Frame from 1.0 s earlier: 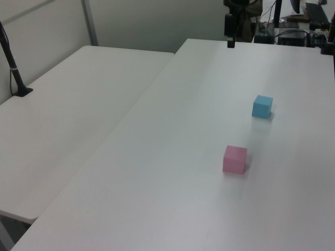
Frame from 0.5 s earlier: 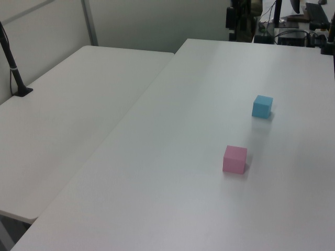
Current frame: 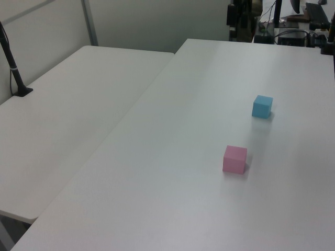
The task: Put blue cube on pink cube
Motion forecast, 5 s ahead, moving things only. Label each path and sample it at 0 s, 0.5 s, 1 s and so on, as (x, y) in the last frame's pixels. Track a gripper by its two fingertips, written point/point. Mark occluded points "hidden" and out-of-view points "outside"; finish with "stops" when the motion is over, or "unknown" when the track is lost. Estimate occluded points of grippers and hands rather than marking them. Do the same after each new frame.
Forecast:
blue cube: (262, 107) (262, 107) (262, 107) (262, 107) (262, 107) (262, 107) (262, 107) (262, 107) (262, 107) (263, 107) (263, 99)
gripper: (244, 29)/(234, 38) (244, 29)/(234, 38) (244, 30)/(234, 39) (244, 32)/(235, 42) (246, 43)/(237, 54) (255, 55)/(249, 67) (262, 70)/(258, 83) (265, 85)/(262, 99) (267, 90)/(264, 104) (266, 97)/(263, 109) (266, 100)/(264, 108)

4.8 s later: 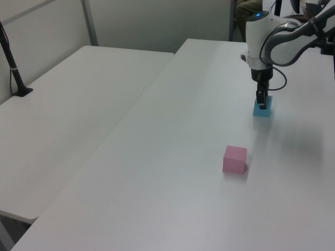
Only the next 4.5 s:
blue cube: (263, 106) (262, 88) (254, 73) (247, 74) (243, 98) (240, 113) (233, 133) (233, 145) (235, 147) (235, 147)
gripper: (266, 100)/(264, 108) (266, 82)/(263, 90) (263, 49)/(259, 57) (249, 66)/(246, 74) (246, 94)/(244, 105) (244, 103)/(242, 115) (235, 126)/(232, 138) (237, 139)/(235, 151) (238, 139)/(236, 153) (238, 125)/(234, 145)

